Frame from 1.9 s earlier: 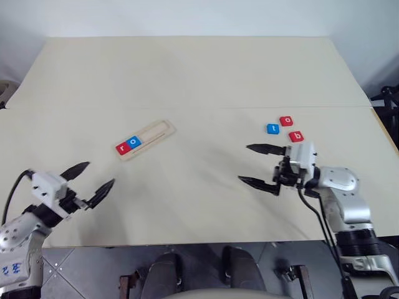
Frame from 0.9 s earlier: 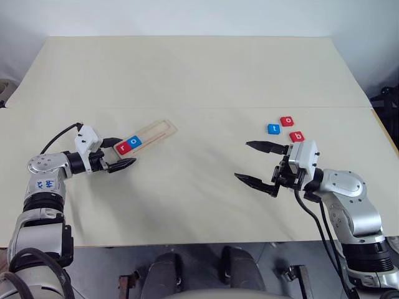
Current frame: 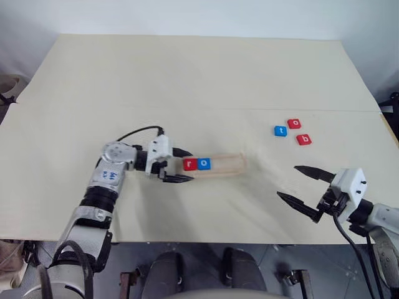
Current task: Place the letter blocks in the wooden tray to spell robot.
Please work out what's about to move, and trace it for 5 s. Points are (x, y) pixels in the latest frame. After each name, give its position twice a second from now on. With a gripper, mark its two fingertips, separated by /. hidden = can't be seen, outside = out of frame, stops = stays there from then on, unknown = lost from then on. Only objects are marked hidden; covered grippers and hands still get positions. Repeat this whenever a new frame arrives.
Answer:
wooden tray: (213, 166) (224, 171) (224, 169) (221, 169) stops
red letter r block: (190, 164) (199, 167) (199, 166) (196, 166) stops
blue letter o block: (204, 164) (213, 168) (213, 166) (209, 166) stops
red letter b block: (304, 140) (307, 141) (305, 140) (301, 138) (305, 139) (304, 139) (300, 137) (295, 150) (276, 170) (271, 170) (252, 168)
left gripper: (193, 154)/(195, 178) (203, 157)/(203, 181) (183, 131)/(187, 159) (159, 143)/(167, 171) (160, 151)/(170, 179) (160, 151)/(171, 178) (163, 149)/(173, 178) (166, 149)/(176, 177) (173, 151)/(181, 180) (172, 154)/(180, 183) (172, 156)/(179, 185)
right gripper: (294, 167)/(276, 192) (307, 174)/(287, 197) (343, 181)/(312, 194) (337, 152)/(307, 162) (309, 127)/(286, 135) (307, 129)/(284, 136) (304, 134)/(292, 138) (299, 148)/(287, 152) (284, 164)/(270, 170) (285, 153)/(271, 170) (259, 155)/(251, 171)

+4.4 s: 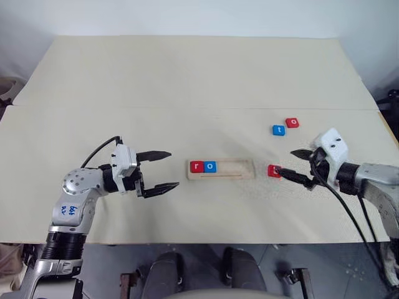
red letter b block: (274, 171) (255, 169) (236, 167) (220, 165) stops
right gripper: (290, 153)/(275, 169) (265, 155)/(255, 170) (239, 157)/(235, 171) (218, 158)/(218, 171) (218, 164)/(218, 174) (218, 171)/(217, 176) (218, 174)/(217, 176) (217, 168)/(217, 170) (222, 154)/(222, 156) (227, 149)/(227, 151) (231, 156)/(231, 159)

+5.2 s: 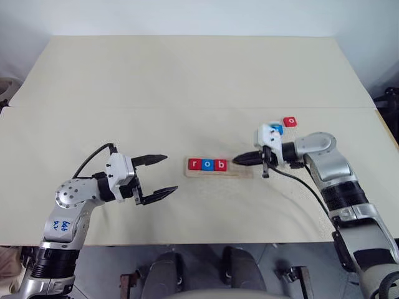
red letter o block: (289, 121) (288, 121) (290, 122) (290, 122) (288, 121) (287, 120) hidden hidden hidden (300, 148) (281, 170)
left gripper: (168, 156)/(178, 186) (169, 156)/(179, 186) (169, 156)/(179, 186) (170, 148)/(180, 176) (171, 150)/(181, 177) (169, 149)/(181, 176) (170, 150)/(181, 177) (169, 149)/(181, 175) (170, 146)/(182, 173) (173, 148)/(184, 175) (176, 149)/(186, 176)
right gripper: (233, 159)/(233, 162) (240, 160)/(238, 167) (252, 154)/(249, 166) (332, 174)/(306, 185) (315, 123)/(289, 132) (302, 121)/(280, 128) (299, 115)/(281, 117) (293, 117)/(280, 119) (294, 119)/(282, 121) (304, 143)/(293, 144) (286, 165)/(272, 164)

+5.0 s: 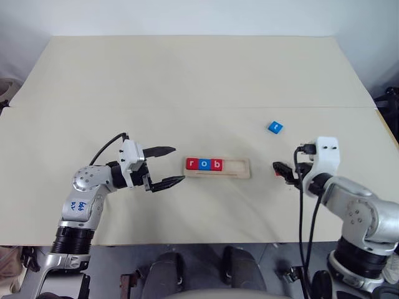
red letter o block: (281, 170) (281, 169) (282, 169) (247, 159) (232, 161) (229, 164) stops
left gripper: (176, 149)/(186, 176) (180, 153)/(186, 183) (180, 154)/(187, 184) (178, 153)/(186, 183) (177, 153)/(186, 183) (176, 153)/(186, 183) (174, 152)/(185, 183) (172, 150)/(184, 180) (170, 148)/(183, 177) (168, 148)/(181, 176) (167, 148)/(180, 176)
right gripper: (286, 165)/(272, 164) (290, 153)/(282, 178) (278, 162)/(276, 175) (240, 154)/(239, 166) (232, 150)/(230, 165) (241, 143)/(237, 164) (266, 137)/(255, 158) (272, 133)/(256, 146) (278, 129)/(258, 134) (281, 127)/(262, 127) (280, 125)/(267, 122)

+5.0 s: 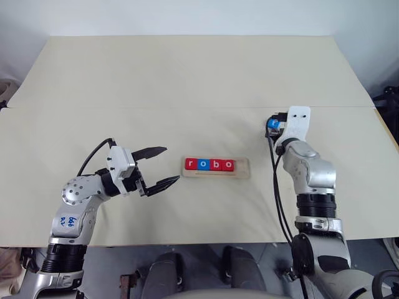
blue letter t block: (273, 123) (272, 124) (271, 123) (271, 138) (272, 158) (272, 166) (272, 166) (261, 161) (245, 156) (244, 163) (244, 166)
left gripper: (167, 148)/(180, 176) (167, 148)/(180, 176) (167, 148)/(180, 176) (169, 149)/(182, 177) (173, 149)/(183, 178) (173, 150)/(183, 179) (174, 152)/(183, 183) (174, 151)/(183, 183) (173, 150)/(183, 180) stops
right gripper: (280, 125)/(267, 122) (282, 126)/(257, 126) (277, 125)/(261, 121) (279, 138)/(262, 138) (281, 156)/(259, 160) (277, 155)/(259, 168) (270, 157)/(266, 177) (259, 155)/(258, 169) (243, 149)/(242, 164) (241, 151)/(241, 172) (246, 154)/(246, 174)

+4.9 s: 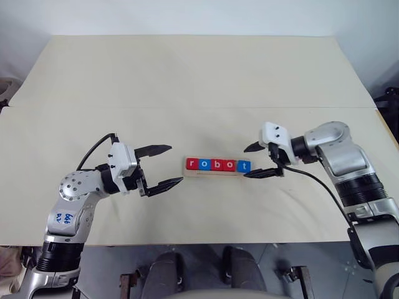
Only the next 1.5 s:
right gripper: (243, 151)/(243, 176) (255, 166)/(256, 169) (247, 166)/(247, 168) (251, 163)/(251, 165)

